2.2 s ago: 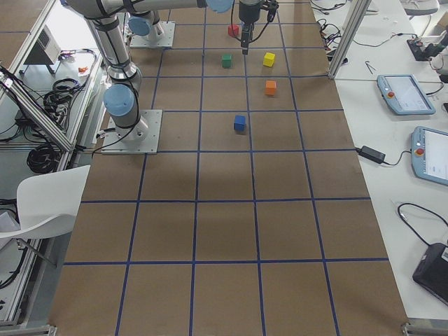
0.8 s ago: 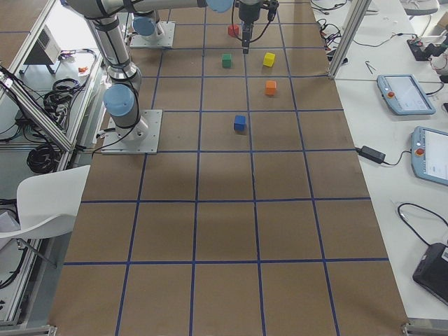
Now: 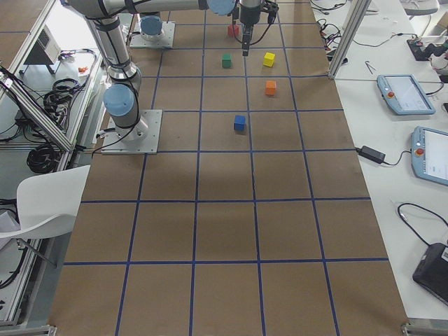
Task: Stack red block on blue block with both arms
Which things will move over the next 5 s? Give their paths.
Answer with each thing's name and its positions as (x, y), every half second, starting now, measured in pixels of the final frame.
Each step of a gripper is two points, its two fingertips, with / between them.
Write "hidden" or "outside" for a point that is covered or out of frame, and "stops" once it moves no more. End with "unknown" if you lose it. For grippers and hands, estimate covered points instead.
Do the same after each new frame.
red block: (233, 31) (233, 31) (233, 30) (236, 33) (245, 41) (246, 55) (238, 72) (238, 74) (237, 77) stops
left gripper: (233, 34)/(233, 28) (233, 33)/(233, 28) (233, 33)/(233, 28) (236, 35)/(236, 31) (245, 43)/(245, 39) (246, 57)/(246, 53) (239, 66)/(239, 61) (239, 46)/(239, 41) (239, 26)/(239, 20) (236, 12)/(236, 7) (231, 3)/(231, 0)
right gripper: (246, 56)/(245, 49) (246, 56)/(245, 49) (246, 56)/(246, 49) (246, 56)/(246, 49) (246, 56)/(245, 49) (246, 56)/(245, 49) (245, 57)/(245, 50) (244, 57)/(243, 50) (243, 57)/(242, 50) (241, 58)/(241, 51) (239, 63)/(239, 55)

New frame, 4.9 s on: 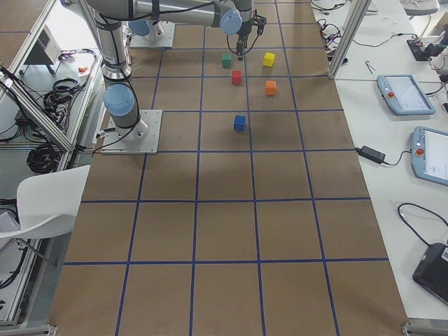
red block: (237, 78) (237, 78) (237, 78) (239, 84) (241, 90) (242, 98) (241, 108) (240, 112) (240, 115) stops
right gripper: (240, 60)/(239, 52) (238, 71)/(238, 64) (235, 81)/(236, 74) (237, 87)/(238, 80) (240, 93)/(241, 87) (240, 100)/(242, 95) (239, 111)/(241, 105) (238, 115)/(241, 109) (237, 118)/(240, 112) stops

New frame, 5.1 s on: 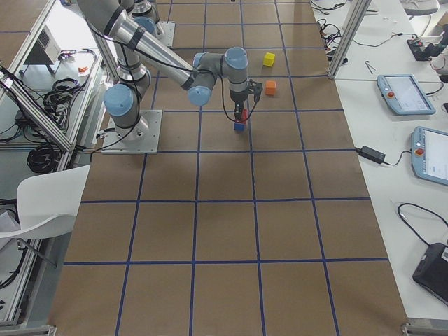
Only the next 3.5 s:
right gripper: (238, 120)/(241, 113) (238, 111)/(240, 102) (239, 98)/(239, 89) (240, 85)/(239, 77) (242, 72)/(241, 65) (243, 60)/(243, 53) stops

